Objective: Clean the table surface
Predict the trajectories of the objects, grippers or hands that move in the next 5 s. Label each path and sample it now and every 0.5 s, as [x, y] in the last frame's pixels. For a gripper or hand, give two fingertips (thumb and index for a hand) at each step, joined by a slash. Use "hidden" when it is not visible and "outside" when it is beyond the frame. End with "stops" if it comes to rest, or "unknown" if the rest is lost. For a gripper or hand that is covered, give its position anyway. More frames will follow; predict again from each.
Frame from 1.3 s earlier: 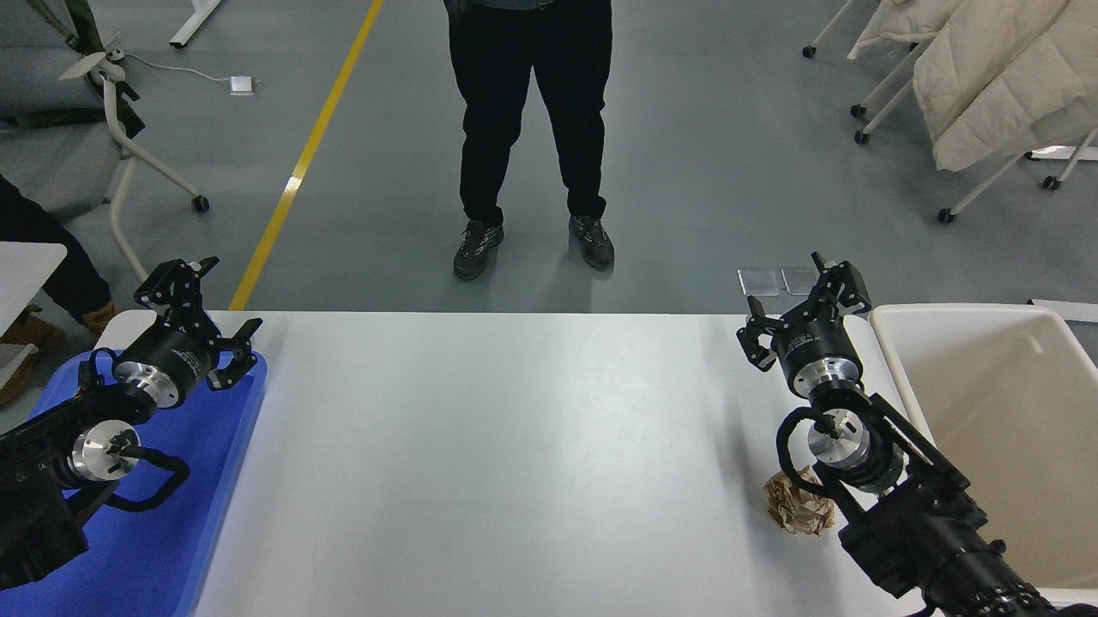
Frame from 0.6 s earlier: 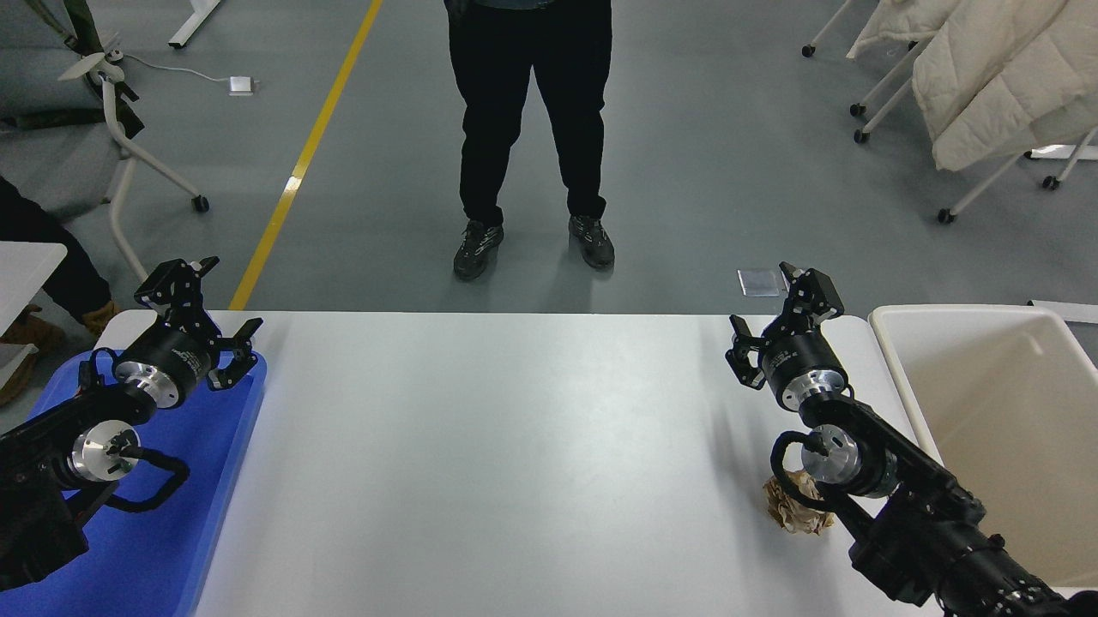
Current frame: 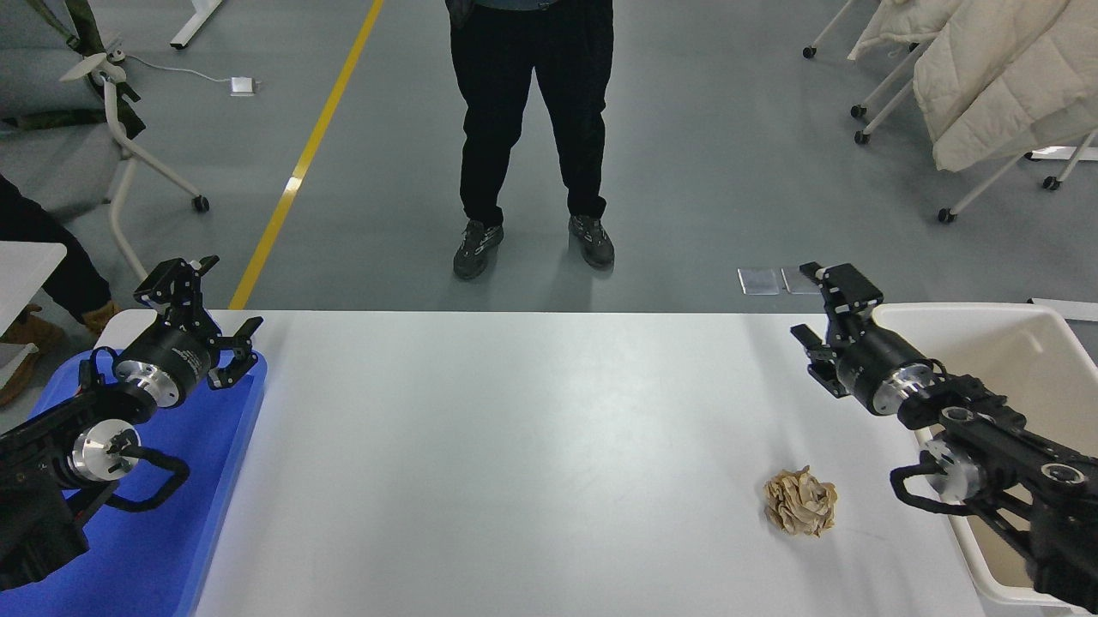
crumpled brown paper ball: [799, 502] [799, 502] [799, 502] [799, 502] [799, 502] [799, 502] [796, 497] [788, 489] [778, 483] [771, 478] [790, 461]
robot's right gripper: [804, 262]/[792, 319] [871, 346]/[892, 408] [907, 434]/[954, 500] [829, 467]/[871, 535] [785, 473]/[826, 537] [765, 472]/[807, 532] [774, 464]/[819, 521] [758, 460]/[804, 513] [760, 463]/[784, 488] [768, 479]/[768, 479] [782, 467]/[782, 467]

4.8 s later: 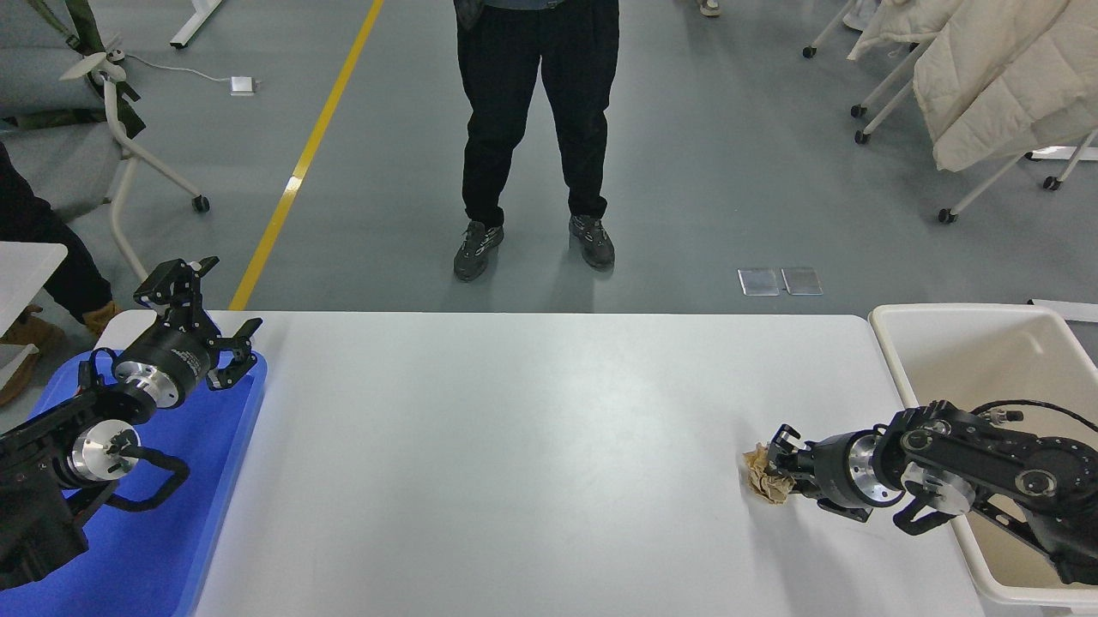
crumpled brown paper ball: [770, 473] [831, 437] [957, 390] [1034, 341] [1092, 306] [1072, 326] [1029, 379] [1022, 395] [1002, 407] hidden hidden
human hand on the left: outside outside outside outside outside [37, 145]/[36, 159] [76, 143]/[78, 159] [145, 182]/[146, 200] [153, 223]/[151, 241] [186, 247]/[181, 262] [334, 223]/[322, 241]
human hand on the right: outside outside [30, 70]/[47, 75] [133, 69]/[146, 76] [216, 66]/[226, 75] [227, 59]/[235, 67] [242, 74]/[251, 81] [278, 85]/[288, 95] [295, 85]/[304, 94] [360, 103]/[367, 117] outside
robot's right gripper: [772, 473]/[772, 473] [835, 435]/[835, 435] [977, 380]/[977, 380] [1081, 353]/[1081, 353] outside [1082, 322]/[1082, 322] [1037, 382]/[1037, 382] [1023, 394]/[1023, 394] [994, 375]/[1032, 434] [1044, 354]/[1077, 416] [1013, 286]/[1006, 351]

